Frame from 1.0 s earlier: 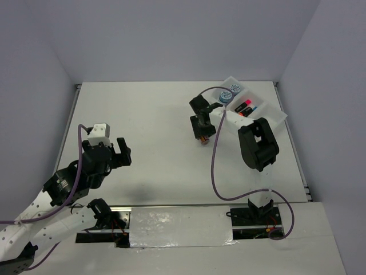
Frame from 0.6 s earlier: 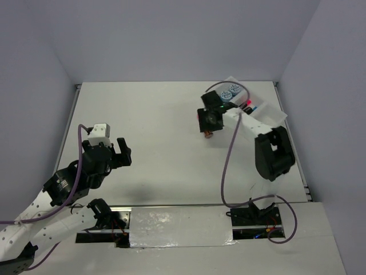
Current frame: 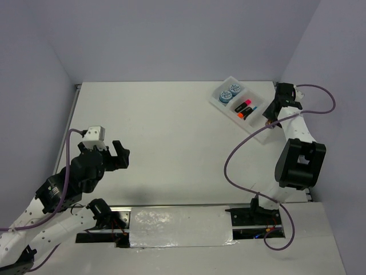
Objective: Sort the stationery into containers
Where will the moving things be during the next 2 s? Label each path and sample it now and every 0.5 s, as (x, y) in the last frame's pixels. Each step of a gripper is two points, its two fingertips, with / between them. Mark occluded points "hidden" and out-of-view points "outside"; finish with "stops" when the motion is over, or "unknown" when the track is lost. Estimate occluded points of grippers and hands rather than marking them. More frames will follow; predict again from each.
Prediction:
pink-capped tube of colored pens: (273, 116) (268, 119) (262, 122) stops
robot's left gripper: (107, 150)/(129, 149) (111, 150)/(133, 151) (113, 150)/(134, 152) (108, 149)/(130, 147) (88, 140)/(112, 133)
robot's right gripper: (269, 117)/(279, 124) (265, 119)/(274, 126) (262, 112)/(272, 121) (234, 101)/(252, 105) (264, 129)/(288, 131)

